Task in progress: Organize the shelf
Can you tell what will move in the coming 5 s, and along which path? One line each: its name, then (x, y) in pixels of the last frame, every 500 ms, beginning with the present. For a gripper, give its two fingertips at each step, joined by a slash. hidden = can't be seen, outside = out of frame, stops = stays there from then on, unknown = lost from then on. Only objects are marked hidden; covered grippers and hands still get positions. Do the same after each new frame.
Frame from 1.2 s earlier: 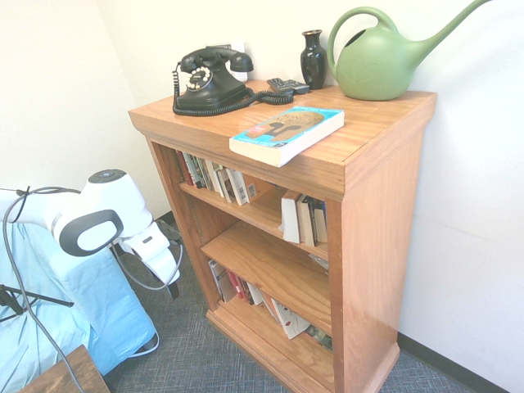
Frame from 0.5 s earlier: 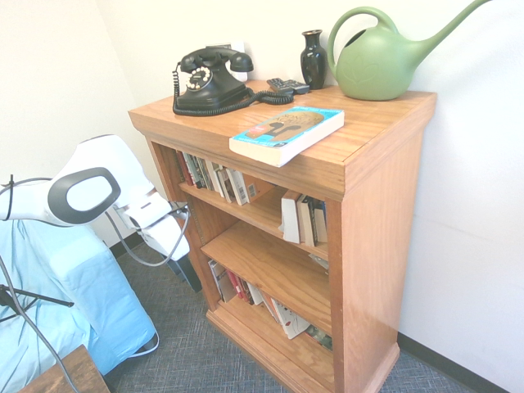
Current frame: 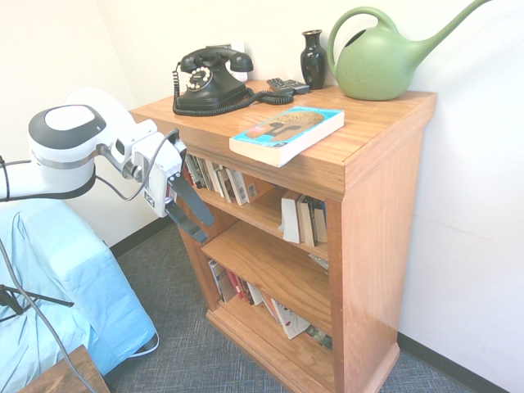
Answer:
blue paperback book: (287, 133) (287, 133) (287, 133) (287, 133) (287, 133) (287, 133) (287, 133) (287, 133) (277, 121) (267, 109) (210, 126)
gripper: (208, 223)/(202, 238) (212, 171)/(211, 202) (217, 150)/(220, 189) (233, 131)/(237, 171) (243, 125)/(247, 164) (253, 125)/(257, 164) (260, 128)/(262, 167) (266, 132)/(267, 159) (268, 141)/(268, 154) (254, 135)/(254, 142) (190, 132)/(191, 137)

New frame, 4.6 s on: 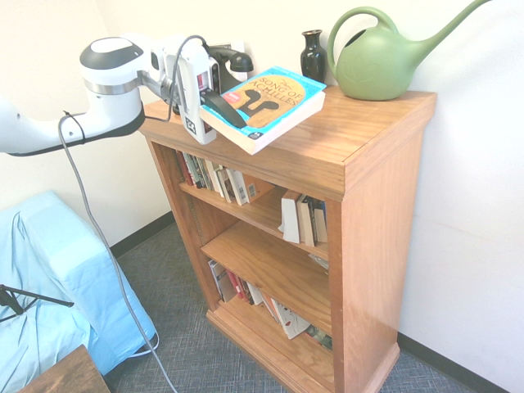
blue paperback book: (264, 106) (196, 131) (144, 156) (162, 181) (180, 205) (195, 210) (210, 223) (226, 216) (232, 209) (236, 200) (241, 194)
gripper: (244, 128)/(245, 135) (176, 139)/(177, 143) (125, 198)/(125, 198) (139, 244)/(138, 242) (164, 247)/(161, 245) (185, 244)/(182, 242) (201, 254)/(198, 253) (219, 248)/(215, 247) (223, 237)/(220, 236) (228, 227)/(225, 226) (237, 217)/(234, 216)

